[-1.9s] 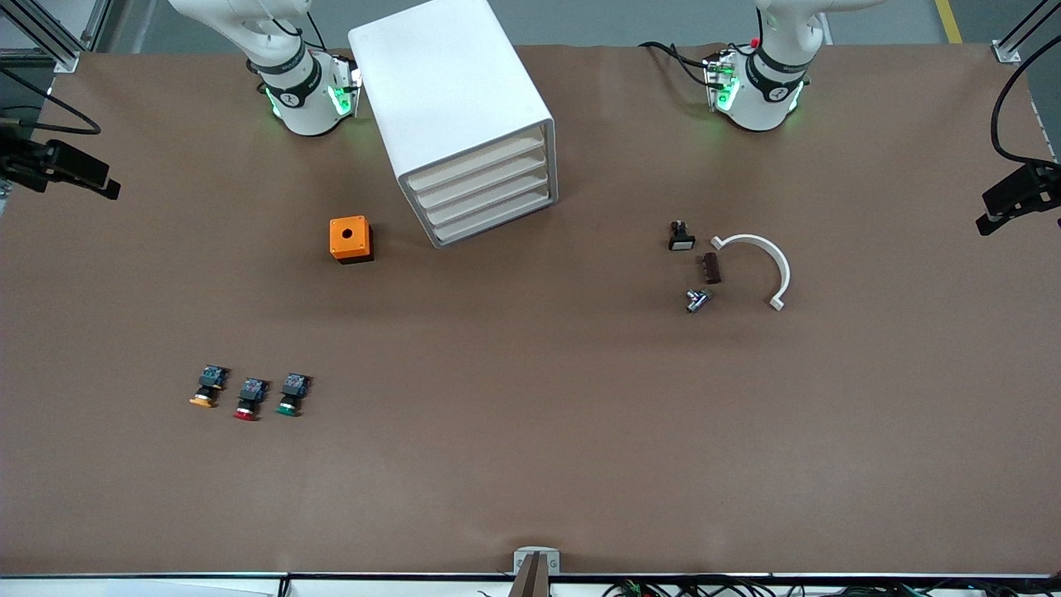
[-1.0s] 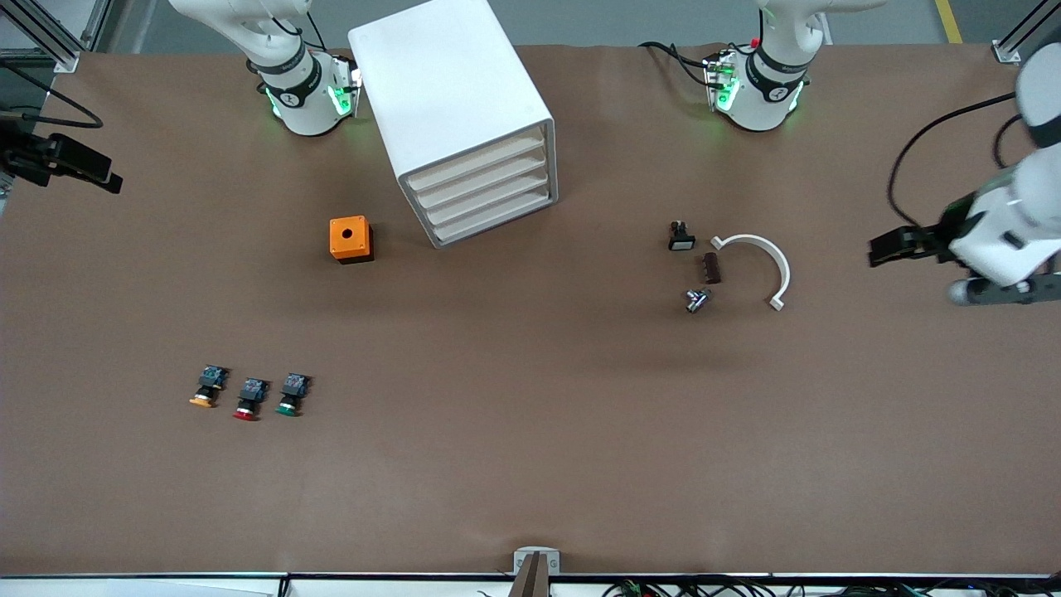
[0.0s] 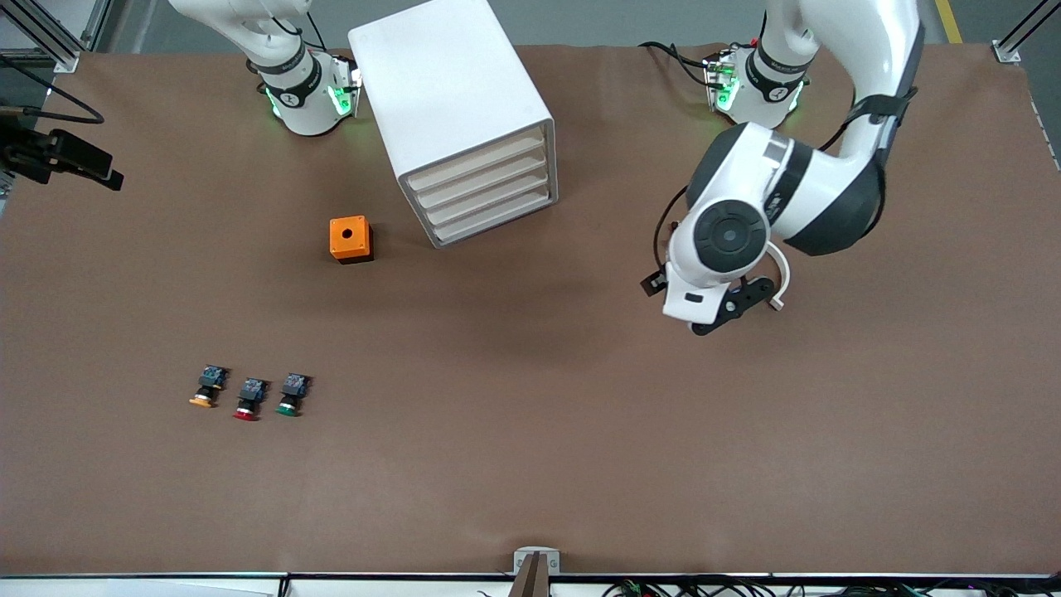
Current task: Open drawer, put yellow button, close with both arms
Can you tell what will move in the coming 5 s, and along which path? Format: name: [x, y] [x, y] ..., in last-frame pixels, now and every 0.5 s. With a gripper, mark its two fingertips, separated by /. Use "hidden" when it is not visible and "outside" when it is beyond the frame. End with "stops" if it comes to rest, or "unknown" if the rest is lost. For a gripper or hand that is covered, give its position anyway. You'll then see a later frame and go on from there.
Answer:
white drawer: [456, 98] [456, 98] [456, 98] [456, 98] [456, 98] [456, 98] [456, 98] [459, 106] [465, 122] [472, 141] [480, 160]
robot's left gripper: [659, 280]/[704, 251] [595, 238]/[628, 199] [555, 207]/[572, 162] [526, 186]/[533, 145] [519, 177]/[522, 155] [509, 159]/[511, 138] [504, 146]/[504, 135] [503, 145]/[503, 141] [510, 162]/[510, 157] [526, 194]/[527, 188] [539, 213]/[540, 207]
robot's right gripper: [51, 177]/[118, 183] [51, 177]/[118, 183] [51, 177]/[119, 183] [51, 177]/[118, 183] [51, 177]/[118, 183] [51, 177]/[119, 183] [51, 177]/[118, 183] [50, 177]/[117, 183] [44, 177]/[112, 184] [93, 237]/[154, 244] [95, 269]/[155, 277]

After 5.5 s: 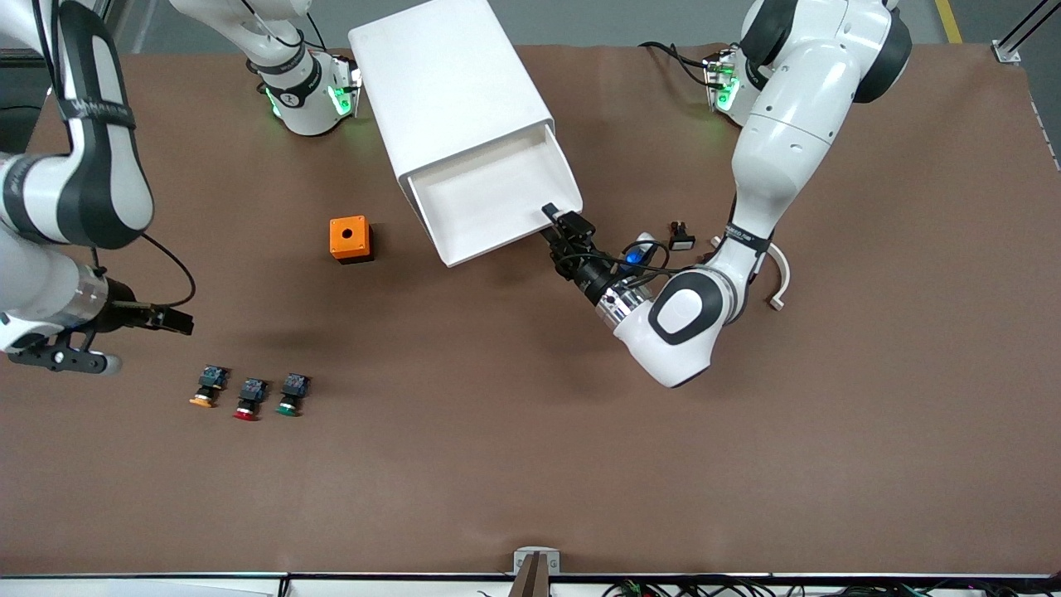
yellow push button: [209, 386] [209, 386] [209, 386] [208, 386] [207, 385] [213, 377] [252, 337] [310, 286] [403, 222] [477, 199] [492, 201]
robot's left gripper: [541, 224]/[545, 207] [550, 262]/[571, 223] [557, 279]/[589, 238] [574, 316]/[610, 285] [582, 320]/[626, 295] [589, 319]/[637, 298] [588, 335]/[633, 307] [574, 328]/[618, 298] stops
robot's right gripper: [134, 323]/[187, 330] [147, 363]/[192, 373] [171, 376]/[213, 385] [179, 378]/[220, 387] [193, 381]/[215, 385] [200, 378]/[219, 381] [232, 351]/[250, 359] [303, 273]/[321, 285] [405, 206]/[422, 220] [482, 185]/[497, 199] [496, 183]/[510, 198]

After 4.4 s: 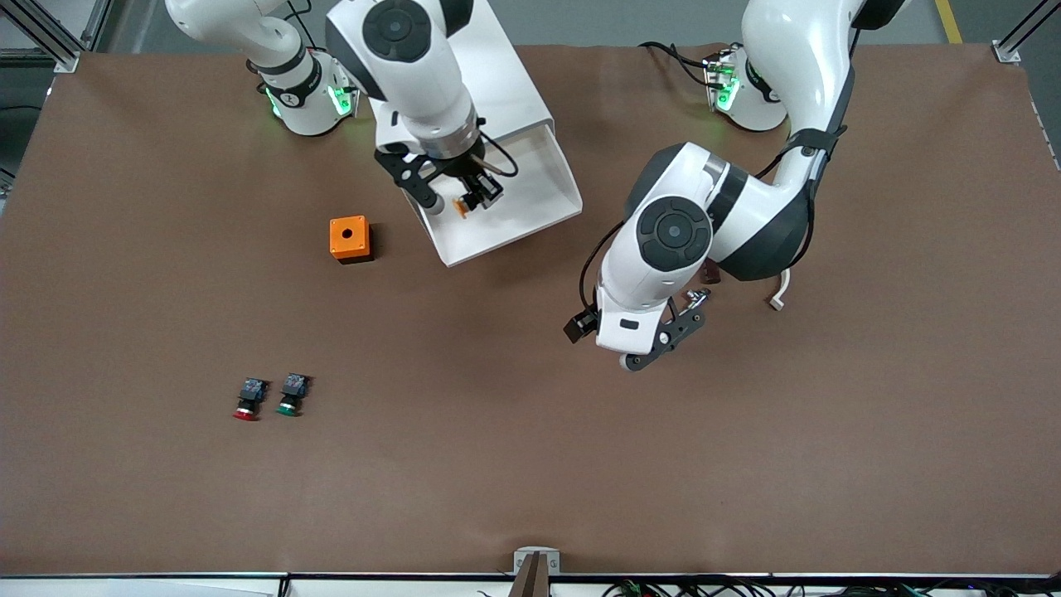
white drawer: [487, 177] [487, 177] [487, 177] [487, 177] [487, 177] [481, 164] [467, 129] [456, 99] stops
yellow push button: [474, 199] [489, 201] [499, 201] [501, 199] hidden hidden hidden hidden hidden hidden hidden
robot's left gripper: [580, 331]/[624, 301] [581, 331]/[624, 301] [583, 330]/[625, 299] [545, 300]/[586, 269] [517, 279]/[560, 253] [482, 256]/[527, 235] [458, 218]/[503, 200] [450, 197]/[492, 177] [449, 193]/[490, 172] [464, 223]/[504, 198] [503, 264]/[547, 238]
robot's right gripper: [472, 188]/[488, 202] [495, 182]/[508, 197] [491, 174]/[519, 206] [381, 200]/[427, 229] [211, 236]/[270, 247] [122, 235]/[184, 238] [93, 236]/[156, 236] [64, 236]/[130, 237] [66, 218]/[130, 219] [31, 191]/[98, 193] [31, 176]/[98, 178]

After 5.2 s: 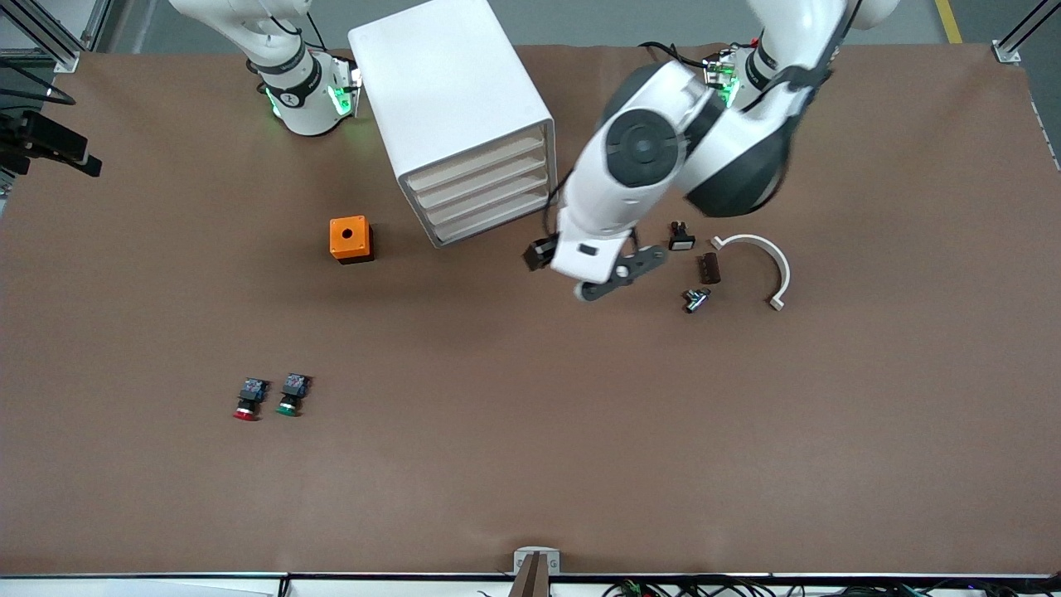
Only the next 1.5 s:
robot's left gripper: [540, 262]/[588, 237] [702, 228]/[762, 216] [826, 197]/[889, 199] [893, 222]/[959, 220]
robot's right gripper: [30, 168]/[97, 170] [9, 146]/[79, 147] [23, 153]/[93, 152] [20, 152]/[90, 152]

